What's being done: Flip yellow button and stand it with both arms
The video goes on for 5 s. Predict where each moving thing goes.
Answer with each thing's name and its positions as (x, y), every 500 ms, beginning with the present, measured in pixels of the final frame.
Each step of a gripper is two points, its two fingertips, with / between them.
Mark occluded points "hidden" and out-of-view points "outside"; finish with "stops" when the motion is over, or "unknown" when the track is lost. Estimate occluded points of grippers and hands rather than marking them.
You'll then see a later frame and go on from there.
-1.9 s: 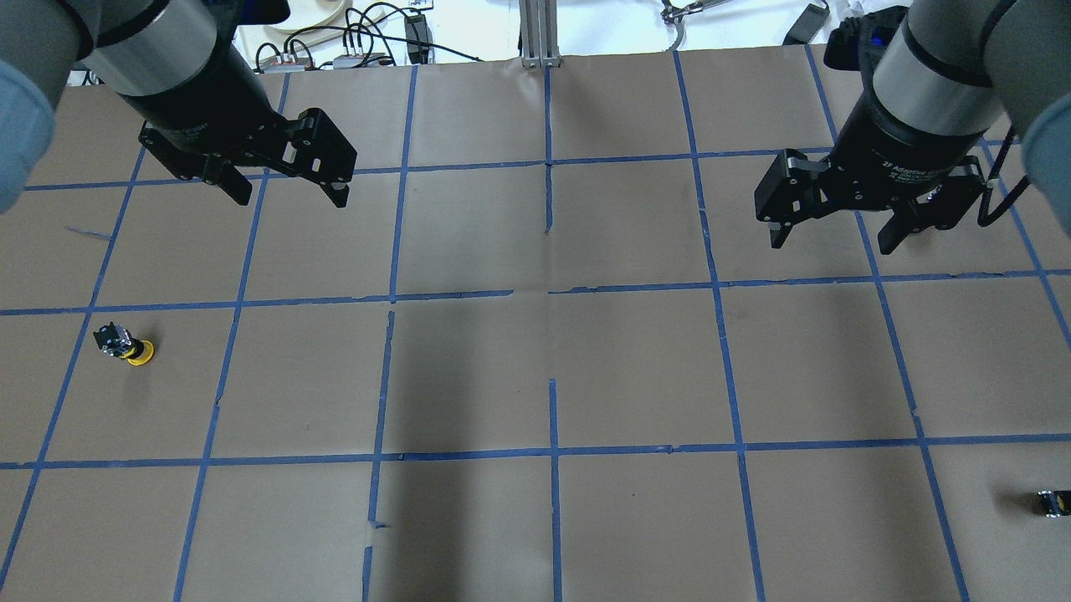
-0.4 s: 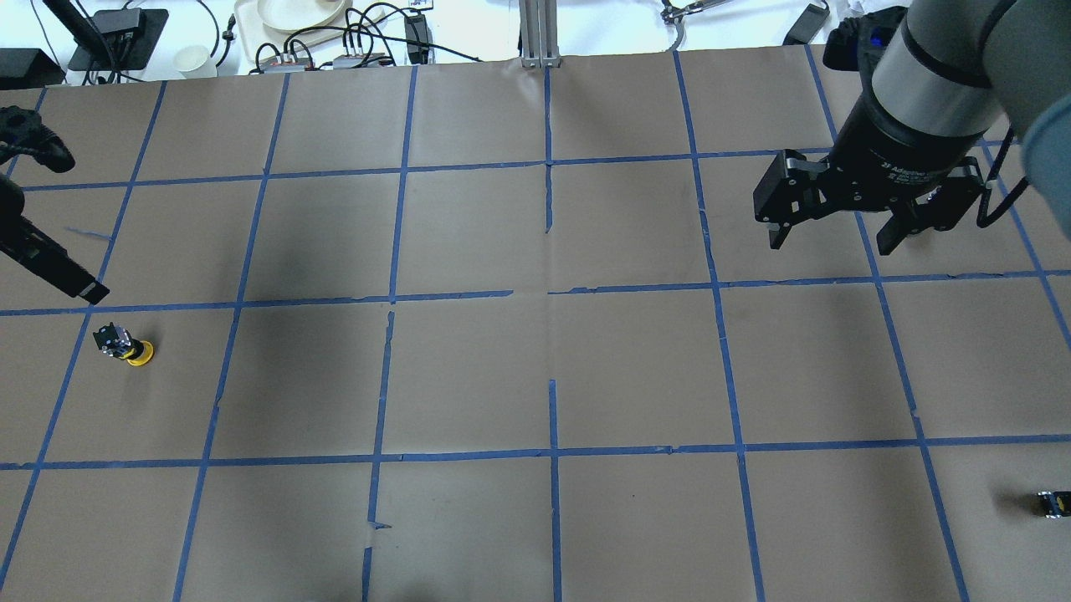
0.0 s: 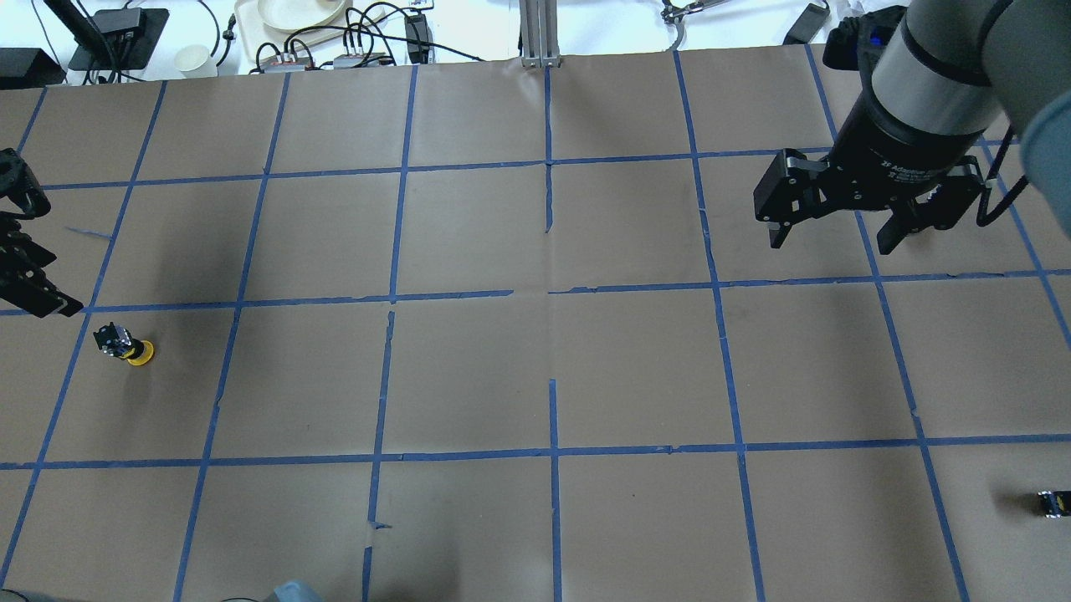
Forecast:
yellow push button: (124, 346) (124, 346) (124, 346) (124, 346) (124, 346) (141, 340) (212, 314) (340, 258) (414, 229) (525, 161) (538, 145)
robot's left gripper: (49, 265)/(75, 310) (85, 294)/(108, 338) (105, 312)/(126, 354) (108, 316)/(129, 357) (110, 323)/(124, 353) (111, 324)/(119, 343) (197, 300)/(205, 318) (321, 253)/(332, 258) (459, 206)/(473, 190) (515, 168)/(528, 135) (535, 148)/(545, 110)
robot's right gripper: (780, 240)/(883, 245) (780, 240)/(883, 245) (781, 241)/(884, 245) (780, 240)/(883, 244) (776, 241)/(879, 246) (775, 245)/(877, 250) (777, 244)/(879, 251) (727, 209)/(814, 251) (683, 124)/(734, 211) (649, 70)/(681, 178) (627, 48)/(650, 168)

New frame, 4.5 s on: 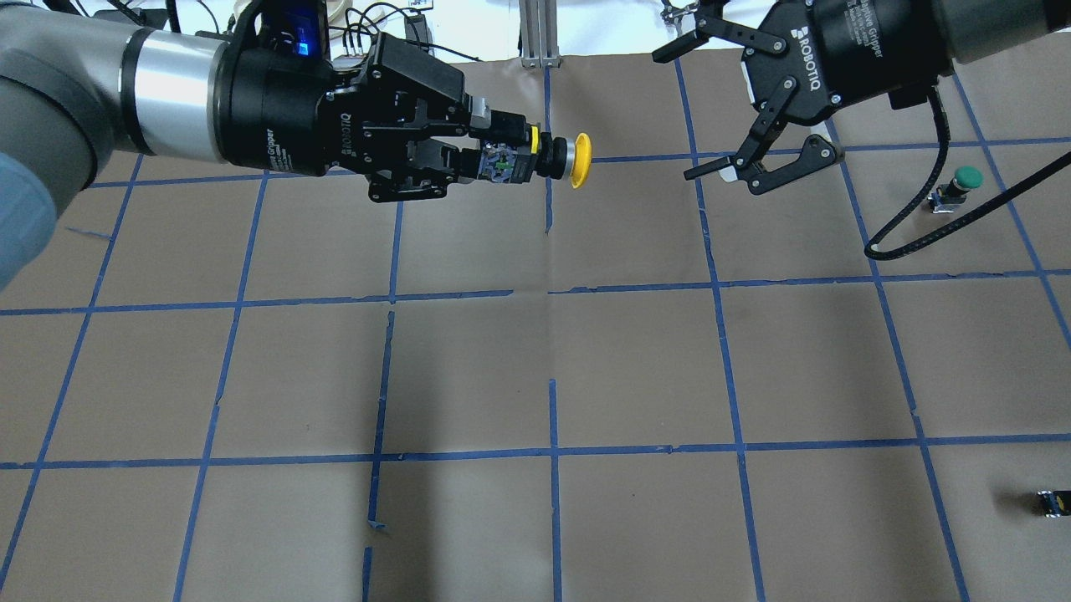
yellow push button: (530, 157) (538, 144) (546, 132) (552, 121) (552, 116) (551, 113) (578, 121) (624, 139) (738, 200) (833, 235) (901, 260)
robot's left gripper: (516, 167)/(528, 132) (535, 147)/(546, 109) (536, 137)/(548, 100) (537, 134)/(549, 97) (537, 131)/(549, 94) (538, 131)/(550, 94) (519, 148)/(542, 69) (490, 176)/(527, 110) (417, 213)/(474, 183) (302, 211)/(377, 203) (225, 223)/(311, 225)
robot's right gripper: (649, 69)/(680, 178) (626, 48)/(648, 168) (597, 71)/(618, 190) (586, 61)/(603, 182) (579, 80)/(591, 170) (575, 100)/(582, 154) (578, 99)/(585, 153) (651, 113)/(662, 161) (757, 157)/(781, 189) (842, 204)/(876, 210) (922, 228)/(950, 216)

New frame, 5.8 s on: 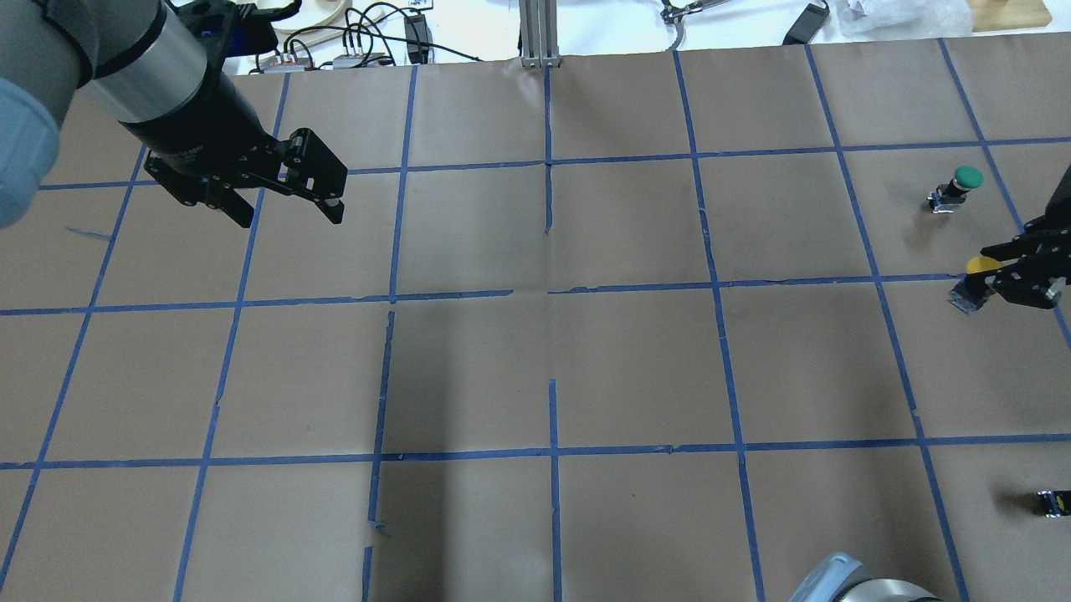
yellow push button: (976, 284) (988, 290) (988, 304) (988, 315) stops
robot's left gripper: (254, 220)/(337, 216) (254, 212)/(337, 206) (239, 214)/(324, 210) (243, 210)/(328, 206) (223, 206)/(312, 204) (229, 222)/(315, 220) (220, 239)/(307, 238) (223, 251)/(309, 252) (224, 233)/(310, 234) (220, 209)/(308, 209) (226, 209)/(313, 209)
robot's right gripper: (994, 268)/(1009, 244) (1019, 276)/(1029, 250) (1017, 295)/(1024, 269) (1017, 302)/(1024, 276) (1034, 315)/(1052, 260) (1059, 273)/outside (1015, 239)/outside (910, 208)/(993, 205) (818, 208)/(918, 214) (794, 234)/(897, 238) (786, 232)/(890, 237)

